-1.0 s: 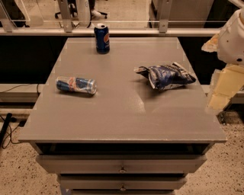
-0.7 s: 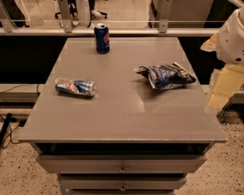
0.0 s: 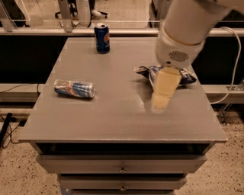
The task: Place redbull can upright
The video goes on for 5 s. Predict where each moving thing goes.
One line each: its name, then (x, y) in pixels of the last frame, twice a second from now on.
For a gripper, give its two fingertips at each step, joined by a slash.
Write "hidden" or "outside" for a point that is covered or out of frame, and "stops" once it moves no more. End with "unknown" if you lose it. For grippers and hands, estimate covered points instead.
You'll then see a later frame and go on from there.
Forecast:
red bull can: (75, 89) (75, 87) (76, 86) (76, 86) (76, 86) (76, 86) (76, 86) (77, 85) (82, 83) (86, 74) (95, 63)
robot gripper: (157, 111)/(161, 48) (136, 106)/(144, 46) (115, 101)/(127, 44) (93, 91)/(110, 41) (76, 90)/(98, 43) (64, 90)/(90, 50) (59, 93)/(85, 55) (60, 93)/(81, 63) (71, 89)/(79, 76) (74, 79)/(82, 67) (82, 68)/(91, 56)

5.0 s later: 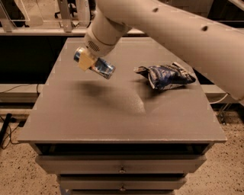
red bull can: (95, 63) (103, 58) (107, 58) (108, 61) (109, 63) (111, 71) (112, 77) (116, 81) (119, 83) (127, 87) (125, 85)
robot gripper: (82, 68)/(91, 56) (91, 60)/(100, 49) (95, 59)/(105, 48) (97, 61)/(107, 50) (99, 64)/(109, 51) (101, 72)/(111, 59) (104, 78)/(114, 66) (107, 81)/(118, 70) (111, 83)/(121, 72) (111, 91)/(125, 69) (116, 102)/(140, 66)

